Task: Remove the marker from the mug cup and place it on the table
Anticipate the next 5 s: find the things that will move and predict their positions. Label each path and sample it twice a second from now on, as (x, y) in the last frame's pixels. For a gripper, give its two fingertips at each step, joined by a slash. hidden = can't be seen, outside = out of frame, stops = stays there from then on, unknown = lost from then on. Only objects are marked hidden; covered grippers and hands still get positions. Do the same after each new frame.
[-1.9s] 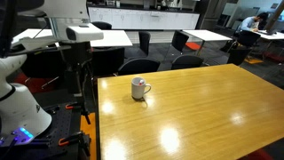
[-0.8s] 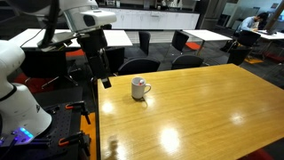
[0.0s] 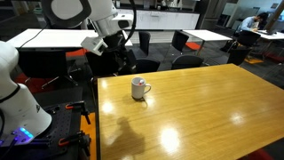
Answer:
gripper: (135, 72)/(123, 67) (135, 73)/(122, 68) (141, 75)/(128, 71) (139, 75)/(127, 70) (139, 75)/(127, 71) (140, 78)/(130, 74) (138, 79)/(130, 76) (140, 79)/(134, 75) (140, 81)/(134, 78) (141, 83)/(136, 80) (143, 85)/(138, 82)

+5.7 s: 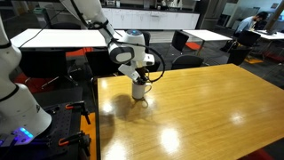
red marker: (139, 88) (138, 86) (138, 83) (138, 77) (142, 74) (144, 82) (140, 91) (137, 101) (140, 108) (144, 121) (146, 124)
gripper: (143, 85)/(140, 84) (142, 84)/(140, 83) (141, 78)/(139, 77) (142, 71)/(139, 70) (145, 68)/(143, 67) (148, 75)/(146, 74) (145, 86)/(143, 83) (144, 96)/(143, 93) (147, 105)/(147, 102) (151, 111)/(149, 105) (153, 108)/(149, 96)

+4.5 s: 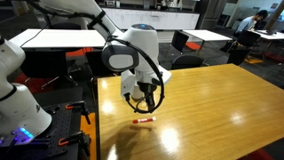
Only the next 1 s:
gripper: (151, 111)/(149, 105) (153, 109)/(149, 96) (153, 103)/(149, 91)

